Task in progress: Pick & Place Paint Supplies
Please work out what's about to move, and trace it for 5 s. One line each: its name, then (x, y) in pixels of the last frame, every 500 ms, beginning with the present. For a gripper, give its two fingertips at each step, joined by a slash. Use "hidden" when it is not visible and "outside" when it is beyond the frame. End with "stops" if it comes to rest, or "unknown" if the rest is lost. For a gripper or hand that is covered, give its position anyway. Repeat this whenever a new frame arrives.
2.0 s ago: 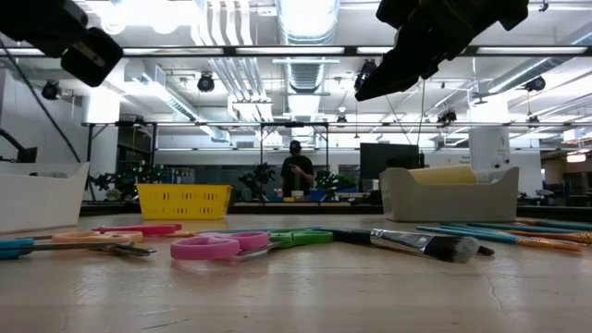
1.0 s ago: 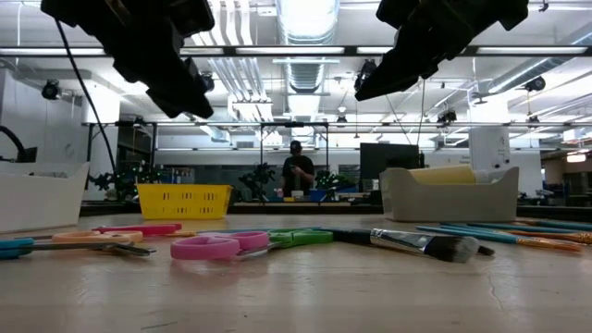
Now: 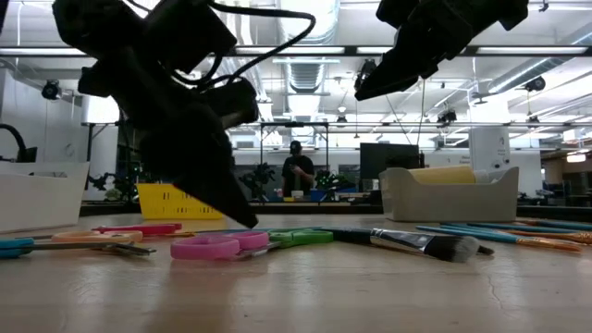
thin blue paintbrush: (240, 231) (242, 231) (243, 230) (245, 230) (242, 230) (200, 187) (147, 134) (97, 126) (48, 129) (8, 136) (5, 154)
red scissors: (131, 230) (131, 230) (125, 230) (93, 231) stops
orange scissors: (105, 241) (105, 241) (108, 242) (124, 243) stops
robot's left gripper: (252, 222)/(252, 224) (246, 230)/(247, 232) (241, 234)/(242, 235) (241, 235)/(241, 235) (242, 232)/(242, 232) (228, 175)/(229, 175) (166, 128)/(166, 127) (95, 132)/(95, 132) (48, 128)/(49, 127) (2, 130)/(3, 129) outside/(0, 154)

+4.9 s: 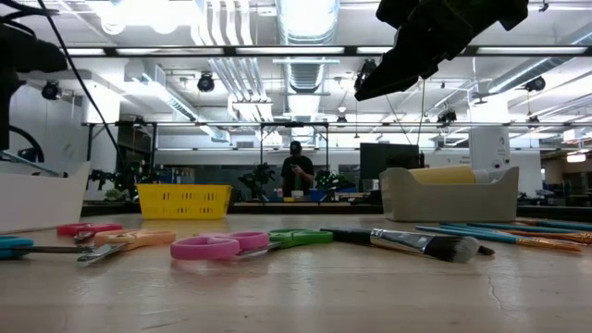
robot's left gripper: outside/(1, 149) outside outside outside outside outside (48, 135)/(58, 133) (129, 83)/(132, 78) (204, 64)/(205, 59) (214, 77)/(212, 71) (214, 78)/(212, 72)

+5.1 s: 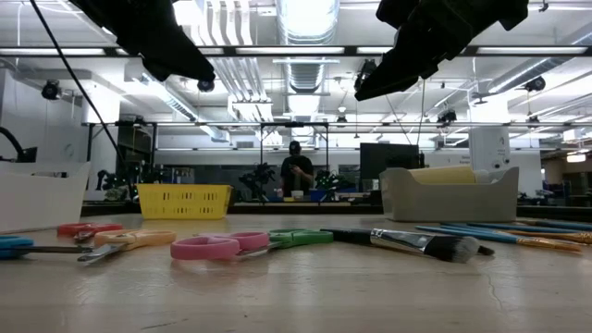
slim black paintbrush: (418, 240) (418, 240) (418, 240) (418, 240) (418, 240) (427, 239) (441, 238) (444, 238) (448, 237) (444, 231) (399, 194)
robot's right gripper: (362, 90)/(357, 98) (362, 89)/(357, 99) (354, 81)/(363, 106) (358, 118)/(372, 144) (362, 160)/(389, 173) (363, 199)/(392, 204) (370, 243)/(399, 238) (374, 242)/(397, 238) (383, 239)/(384, 239) (378, 231)/(379, 231) (339, 174)/(340, 174)

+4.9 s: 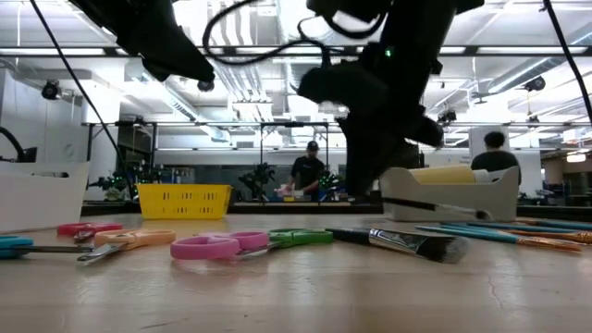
slim black paintbrush: (421, 205) (310, 151) (260, 162) (210, 173) (175, 209) (179, 215) (211, 227) (211, 227) (206, 228) stops
pink scissors: (219, 244) (219, 244) (219, 244) (219, 244) (223, 242) (223, 242) (179, 247) stops
robot's right gripper: (351, 189)/(352, 189) (272, 125)/(272, 125) (224, 111)/(224, 111) (202, 136)/(202, 136) (181, 173)/(181, 173) (184, 195)/(184, 195) (192, 216)/(192, 216) (190, 219)/(190, 219) (186, 216)/(193, 220) (181, 213)/(194, 221) (180, 208)/(193, 217)

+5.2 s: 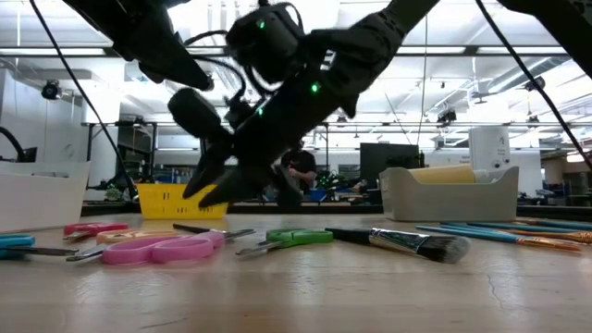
robot's left gripper: (208, 86)/(206, 82) (208, 87)/(205, 82) (205, 90)/(202, 86) (204, 91)/(202, 87) (204, 91)/(202, 87) (204, 91)/(202, 87) (204, 91)/(202, 87) (205, 91)/(202, 87) (182, 109)/(188, 98) (174, 155)/(192, 145) (192, 181)/(213, 171)
robot's right gripper: (185, 189)/(197, 197) (212, 141)/(224, 148) (286, 90)/(292, 98) (382, 33)/(380, 43) (405, 31)/(402, 42) stops

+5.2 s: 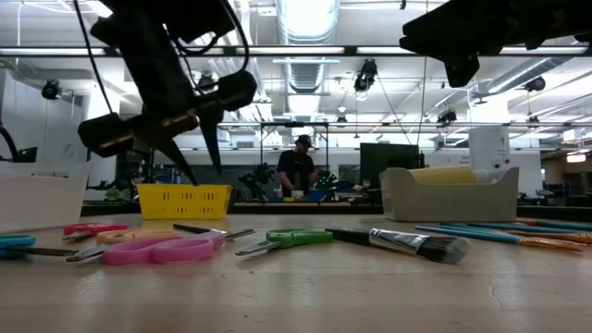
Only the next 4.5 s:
slim black paintbrush: (203, 231) (203, 231) (203, 231) (203, 231) (201, 231) (200, 231) (203, 216) (215, 185) (214, 138) (162, 103)
robot's left gripper: (197, 185)/(219, 176) (180, 213)/(205, 207) (184, 232)/(203, 227) (182, 235)/(200, 231) (186, 234)/(188, 234) (186, 235)/(188, 234) (189, 225)/(191, 224) (213, 185)/(215, 185) (223, 137)/(225, 137) (155, 96)/(157, 95)

